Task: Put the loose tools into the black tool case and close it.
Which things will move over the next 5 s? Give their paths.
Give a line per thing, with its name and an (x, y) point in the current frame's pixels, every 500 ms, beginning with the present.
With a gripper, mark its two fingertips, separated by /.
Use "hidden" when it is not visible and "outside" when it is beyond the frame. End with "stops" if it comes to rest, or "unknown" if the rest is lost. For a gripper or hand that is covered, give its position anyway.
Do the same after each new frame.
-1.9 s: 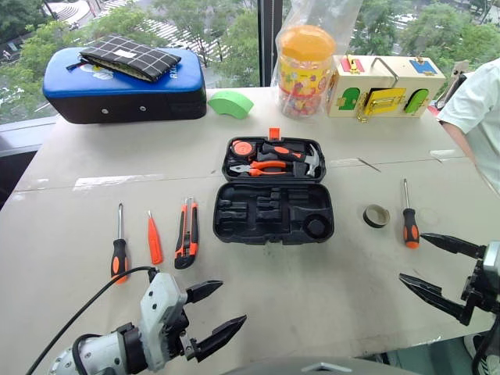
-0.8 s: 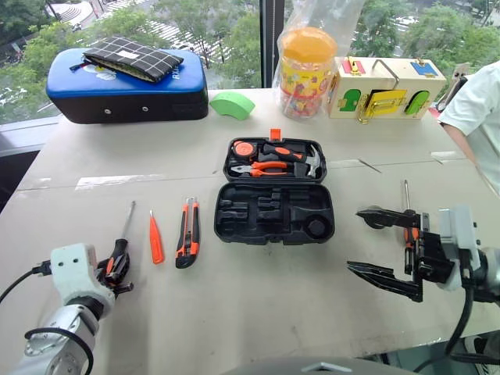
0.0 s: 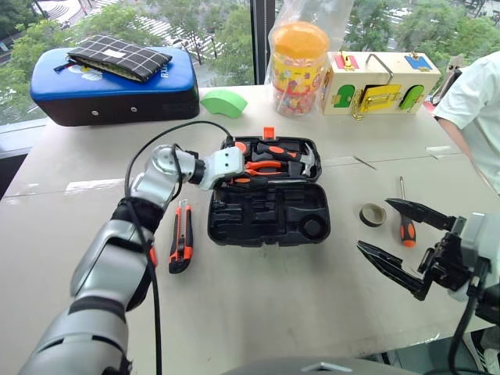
black and orange screwdriver: (262, 181) (261, 184) (253, 187) (257, 196) (258, 198) (252, 193) (254, 189) (255, 189) (249, 190) stops
black and orange screwdriver: (405, 216) (405, 216) (405, 216) (405, 216) (405, 216) (405, 216) (409, 218) (409, 218) (403, 215) (408, 214) (417, 200)
left gripper: (253, 179)/(254, 186) (253, 180)/(252, 187) (246, 183)/(243, 193) (248, 191)/(245, 202) (250, 194)/(248, 205) (247, 179)/(247, 193) (251, 177)/(250, 185) (240, 166)/(239, 170) (202, 127)/(203, 131) (228, 177)/(243, 198) (254, 203)/(262, 239)
right gripper: (385, 200)/(357, 243) (397, 207)/(363, 247) (399, 209)/(365, 251) (401, 212)/(367, 253) (399, 213)/(365, 255) (398, 210)/(365, 254) (391, 207)/(361, 250) (390, 203)/(360, 242) (401, 196)/(365, 223) (415, 217)/(385, 224) (428, 203)/(411, 214)

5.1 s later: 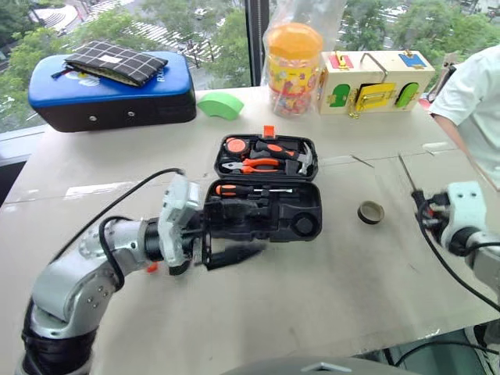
black and orange screwdriver: (419, 197) (287, 183) (280, 197) (281, 199) (279, 202) (279, 203) stops
orange voltage tester pen: (148, 247) (142, 247) (142, 248) (141, 249) (136, 252) (137, 251) (140, 249) (167, 230) (199, 208) (229, 203) (238, 206)
left gripper: (259, 208)/(266, 247) (198, 223)/(216, 258) (185, 227)/(211, 265) (162, 238)/(182, 269) (164, 239)/(183, 270) (150, 229)/(177, 246) (123, 216)/(163, 208) (152, 221)/(181, 217) (185, 206)/(199, 210) (217, 201)/(219, 210) (230, 197)/(229, 208)
right gripper: (430, 200)/(416, 213) (305, 180)/(302, 195) (297, 191)/(295, 202) (298, 192)/(296, 205) (295, 180)/(294, 187) (291, 182)/(289, 195) (297, 190)/(291, 218) (312, 198)/(305, 242) (329, 203)/(319, 250) (346, 210)/(331, 256) (355, 215)/(337, 259)

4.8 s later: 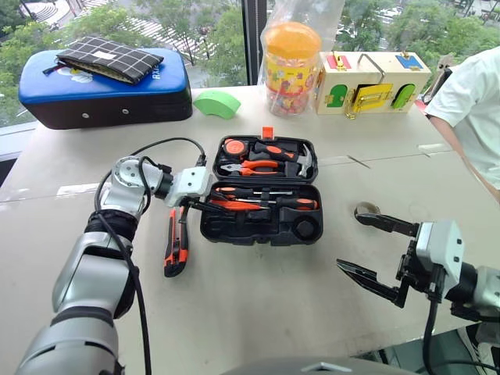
orange and black utility knife: (177, 240) (177, 240) (178, 239) (180, 238) (178, 239) (181, 238) (183, 233) (208, 228) (251, 223) (250, 227) (248, 228)
left gripper: (227, 199)/(227, 210) (233, 193)/(231, 204) (237, 200)/(236, 207) (242, 204)/(241, 209) (238, 195)/(238, 199) (190, 217)/(211, 220) (167, 238)/(193, 238) (195, 229)/(208, 236) (235, 212)/(234, 232) (237, 213)/(236, 224) (239, 220)/(238, 224)
right gripper: (355, 216)/(337, 261) (356, 212)/(337, 257) (356, 208)/(335, 253) (356, 210)/(334, 252) (354, 213)/(332, 254) (346, 212)/(328, 256) (342, 212)/(328, 258) (351, 216)/(334, 261) (364, 221)/(342, 263) (361, 219)/(340, 261) (359, 219)/(339, 261)

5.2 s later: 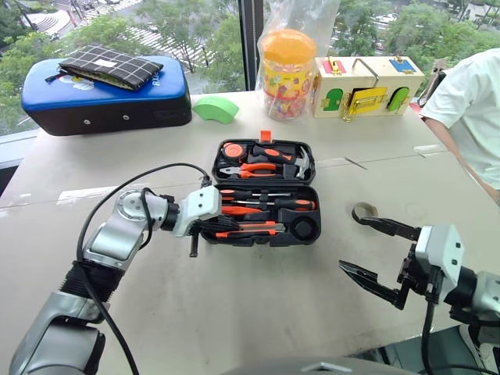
black tape roll: (365, 213) (367, 213) (367, 213) (353, 206) (312, 214) (302, 216) (306, 227) stops
left gripper: (239, 224)/(238, 228) (252, 204)/(256, 237) (249, 243)/(252, 281) (250, 249)/(255, 285) (243, 251)/(251, 285) (240, 252)/(250, 282) (240, 246)/(250, 276) (241, 243)/(251, 273) (241, 242)/(251, 271) (240, 239)/(250, 267) (239, 235)/(249, 263)
right gripper: (359, 220)/(338, 262) (387, 209)/(361, 235) (370, 213)/(364, 220) (358, 207)/(355, 211) (316, 212)/(315, 216) (308, 213)/(306, 217) (308, 211)/(307, 244) (301, 209)/(303, 221) (303, 221)/(303, 226) (303, 223)/(303, 228) (302, 226)/(303, 230)

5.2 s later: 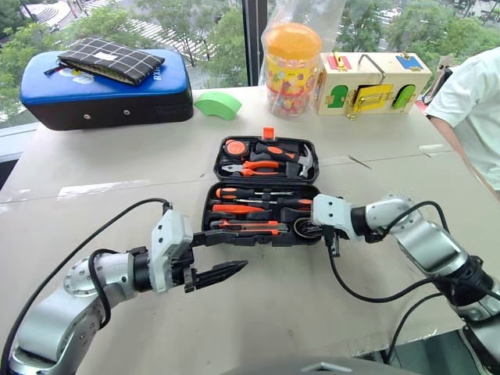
black tool case: (263, 193) (263, 193) (262, 193) (267, 198) (281, 205) (291, 205) (293, 202) (295, 191) (295, 200) (297, 231) (289, 223)
black and orange screwdriver: (248, 193) (248, 193) (246, 194) (250, 200) (263, 211) (272, 215) (273, 213) (273, 205) (274, 204) (275, 216) hidden
black and orange screwdriver: (283, 202) (283, 202) (282, 203) (286, 208) (300, 219) (310, 224) (311, 221) (311, 212) (310, 214) (314, 227) hidden
orange voltage tester pen: (239, 209) (239, 209) (238, 209) (242, 217) (256, 230) (265, 235) (267, 231) (266, 219) (266, 221) (268, 232) hidden
orange and black utility knife: (248, 227) (248, 227) (247, 228) (252, 237) (268, 251) (279, 256) (280, 251) (280, 235) (277, 241) (280, 254) hidden
black tape roll: (307, 228) (307, 227) (306, 228) (312, 233) (332, 244) (343, 249) (346, 244) (347, 228) (340, 240) (343, 255) hidden
left gripper: (238, 234)/(248, 262) (221, 198)/(236, 212) (209, 167)/(225, 172) (218, 163)/(222, 168) (234, 174)/(230, 179) (254, 173)/(239, 178) (255, 172)/(240, 177) (248, 168)/(238, 173) (223, 176)/(228, 187) (203, 219)/(208, 233) (209, 241)/(210, 245)
right gripper: (302, 227)/(303, 231) (317, 187)/(308, 200) (330, 158)/(315, 172) (315, 162)/(313, 166) (328, 158)/(327, 162) (340, 151)/(333, 162) (347, 158)/(333, 177) (342, 168)/(339, 172) (356, 179)/(352, 186) (364, 235)/(361, 242) (351, 242)/(351, 247)

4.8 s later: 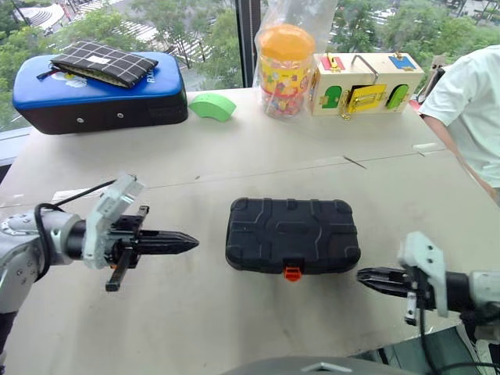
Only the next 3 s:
black tool case: (293, 236) (284, 203) (284, 202) (282, 202) (280, 202) (278, 202) (276, 201)
left gripper: (198, 241)/(198, 245) (227, 242)/(227, 246) (248, 228)/(247, 232) (262, 224)/(261, 229) stops
right gripper: (357, 273)/(357, 278) (342, 195)/(341, 199) (331, 195)/(330, 200) (314, 219)/(313, 223) (307, 223)/(305, 228) (306, 223)/(305, 227) (282, 193)/(282, 197)

